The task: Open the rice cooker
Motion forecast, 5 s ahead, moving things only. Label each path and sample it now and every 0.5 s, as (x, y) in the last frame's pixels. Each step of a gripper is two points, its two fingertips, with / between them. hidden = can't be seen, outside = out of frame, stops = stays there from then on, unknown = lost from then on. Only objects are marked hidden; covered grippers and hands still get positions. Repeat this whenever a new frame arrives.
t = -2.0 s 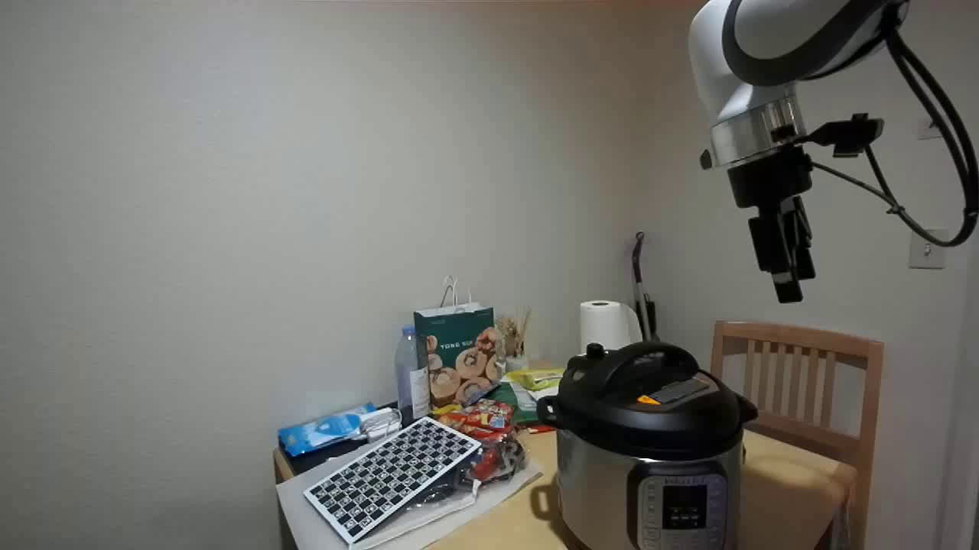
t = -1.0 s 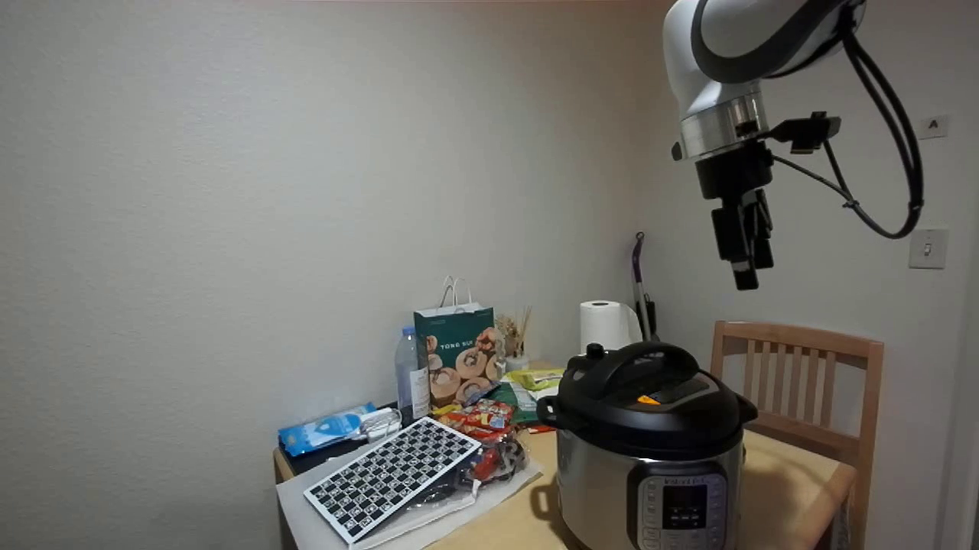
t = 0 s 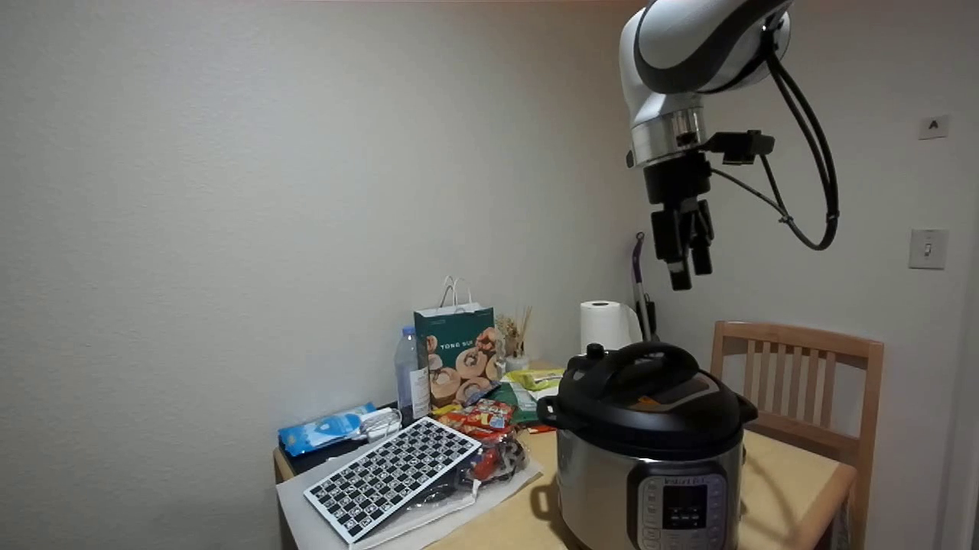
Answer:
gripper: (705, 273)/(684, 288) (677, 287)/(634, 292) (682, 295)/(627, 303) (681, 312)/(616, 323) (680, 318)/(612, 327) (678, 332)/(611, 341) (671, 330)/(611, 332) (684, 342)/(628, 342) (685, 341)/(630, 342) (678, 337)/(626, 335) (676, 343)/(625, 342)

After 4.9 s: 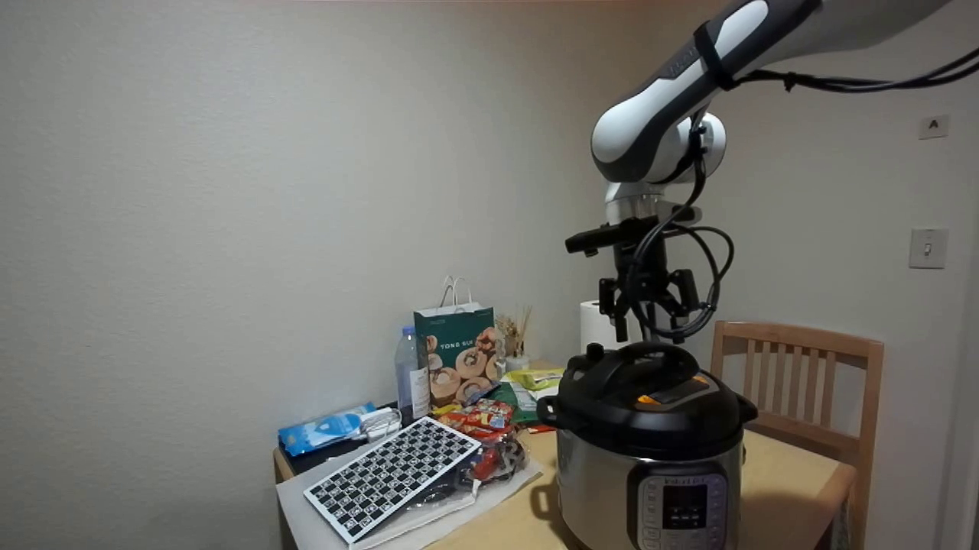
gripper: (677, 343)/(626, 341) (674, 345)/(623, 344) (674, 370)/(623, 370) (657, 367)/(625, 366) (647, 367)/(629, 365) (644, 369)/(628, 368) (642, 381)/(628, 385) (637, 371)/(625, 380) (636, 365)/(624, 377) (631, 363)/(621, 375) (603, 360)/(601, 372)

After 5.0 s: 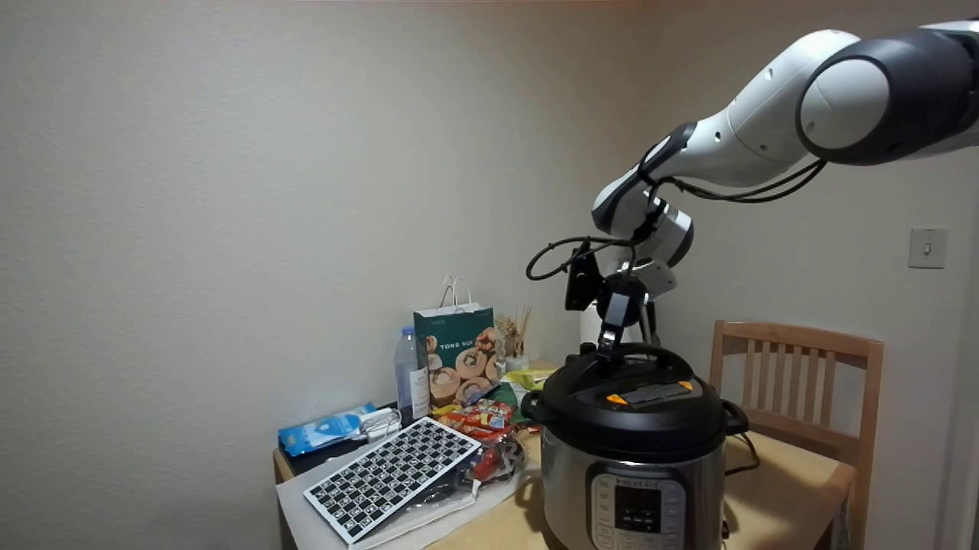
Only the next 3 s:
gripper: (603, 360)/(601, 372) (579, 357)/(580, 369) (580, 360)/(582, 370) (575, 358)/(579, 367) (579, 360)/(582, 370) (593, 346)/(591, 368) (599, 323)/(594, 361)

